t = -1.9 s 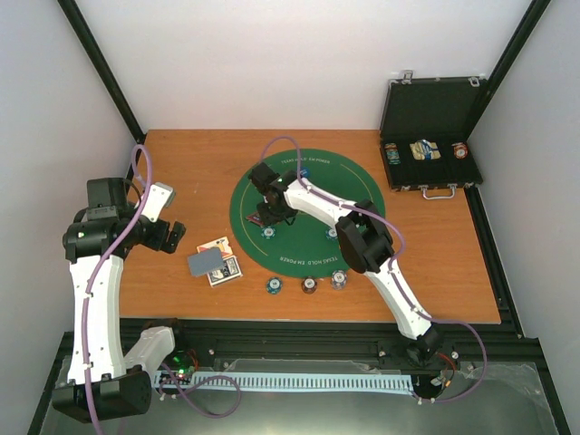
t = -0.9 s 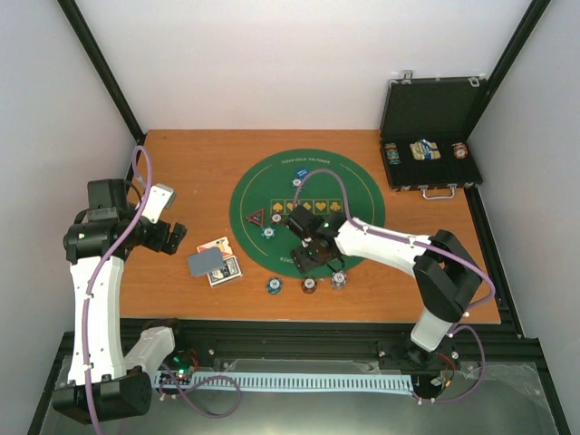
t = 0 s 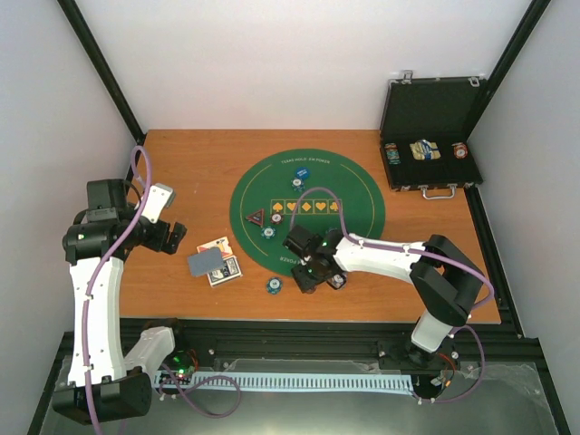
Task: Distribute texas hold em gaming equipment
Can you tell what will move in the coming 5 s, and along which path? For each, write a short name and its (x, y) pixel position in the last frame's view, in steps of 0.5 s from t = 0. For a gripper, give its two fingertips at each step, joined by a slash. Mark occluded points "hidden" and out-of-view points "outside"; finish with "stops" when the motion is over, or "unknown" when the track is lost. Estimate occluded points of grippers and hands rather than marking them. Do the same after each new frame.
red and black poker chip: (310, 284) hidden hidden hidden hidden hidden hidden (316, 183) hidden (316, 183) (316, 183)
robot's right gripper: (300, 283)/(319, 273) (301, 285)/(317, 276) (303, 284)/(315, 278) (301, 280)/(312, 273) (296, 206)/(308, 202) (309, 184)/(321, 182) (310, 185)/(321, 184) (306, 182)/(324, 181) (308, 200)/(329, 196) (304, 278)/(326, 267) (300, 289)/(321, 277)

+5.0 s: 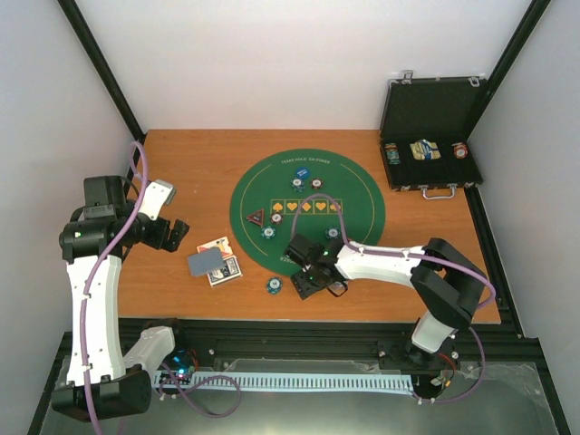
robot's right gripper: (299, 289)/(320, 277) (300, 288)/(315, 279) (302, 287)/(313, 280) (298, 277)/(309, 270) (329, 216)/(342, 214) (340, 223)/(353, 222) (342, 224)/(355, 223) (341, 222)/(363, 221) (328, 248)/(357, 242) (329, 278)/(357, 270) (328, 280)/(350, 274)

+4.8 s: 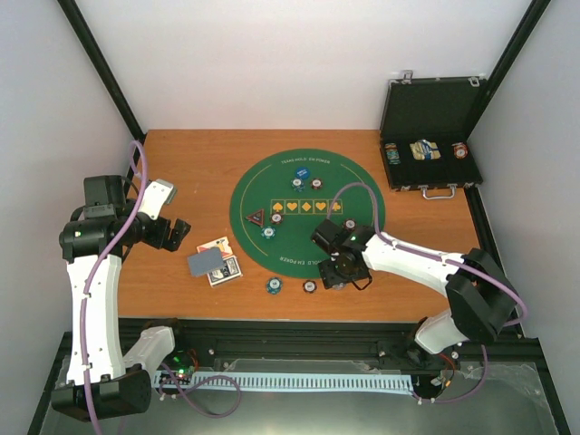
grey and white poker chip: hidden hidden hidden hidden hidden (292, 231) (277, 240) (263, 245) (261, 246) stops
robot's right gripper: (327, 280)/(351, 274) (330, 280)/(348, 275) (332, 280)/(345, 276) (330, 273)/(343, 269) (303, 249)/(316, 245) (284, 230)/(296, 227) (273, 243)/(284, 238) (254, 247)/(265, 241) (252, 252)/(264, 246) (247, 248)/(262, 241) (274, 251)/(295, 241)

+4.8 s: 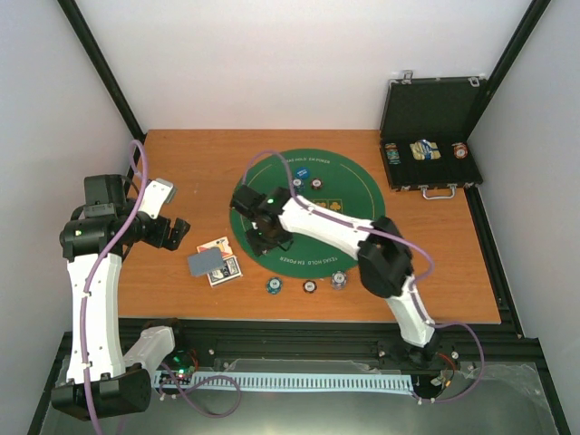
grey and white poker chip: (339, 279) (339, 279) (339, 279) (339, 279) hidden hidden hidden hidden (333, 179) stops
robot's right gripper: (257, 250)/(275, 241) (321, 269)/(347, 260) (328, 278)/(352, 271) (328, 281)/(350, 275) (330, 281)/(348, 276) (333, 281)/(346, 278) (328, 263)/(341, 259) (327, 182)/(339, 182) (328, 182)/(339, 182) (325, 179)/(336, 179) (325, 176)/(344, 177)

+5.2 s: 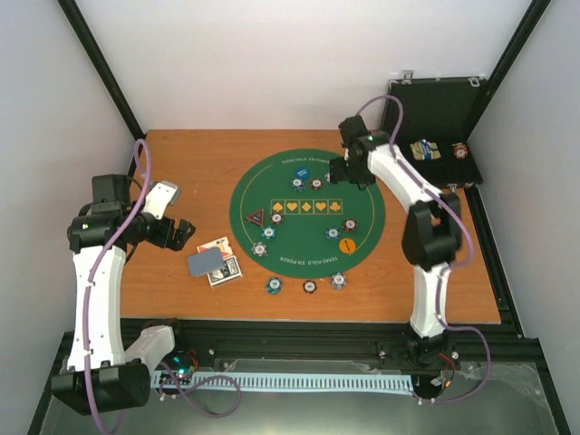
grey and white poker chip: (338, 280) (338, 280) hidden hidden hidden hidden hidden hidden (327, 247) stops
robot's left gripper: (161, 215)/(194, 229) (161, 216)/(193, 230) (161, 218)/(193, 232) (160, 218)/(193, 232) (160, 218)/(193, 232) (159, 218)/(192, 232) (157, 216)/(191, 231) (157, 215)/(190, 230) (156, 215)/(190, 230) (160, 222)/(192, 237) (170, 228)/(195, 249)
robot's right gripper: (333, 181)/(358, 181) (328, 263)/(357, 257) (328, 284)/(353, 279) (329, 285)/(348, 281) (330, 282)/(344, 279) (330, 282)/(343, 279) (334, 263)/(347, 260) (326, 241)/(339, 239) (321, 247)/(333, 246) (318, 248)/(337, 246) (305, 236)/(328, 231)

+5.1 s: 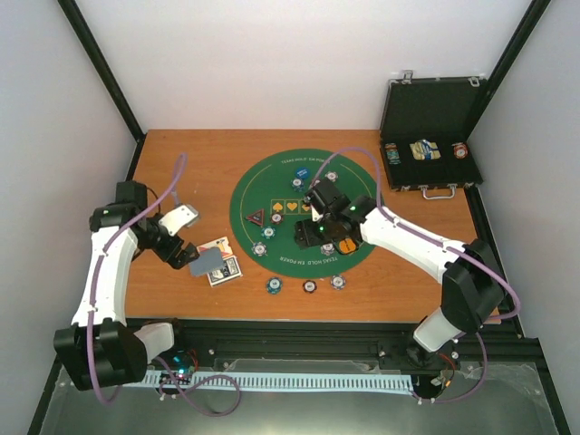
robot's left gripper: (176, 234)/(198, 256) (190, 244)/(201, 274) (193, 248)/(202, 277) (196, 252)/(203, 281) (197, 252)/(204, 280) (197, 251)/(204, 279) (198, 251)/(203, 279) (199, 250)/(203, 277) (196, 251)/(201, 275) (198, 253)/(202, 277) (199, 254)/(202, 274)
robot's right gripper: (296, 239)/(321, 234) (282, 248)/(312, 242) (283, 249)/(312, 243) (283, 251)/(312, 244) (282, 254)/(311, 247) (280, 255)/(310, 248) (278, 257)/(307, 250) stops

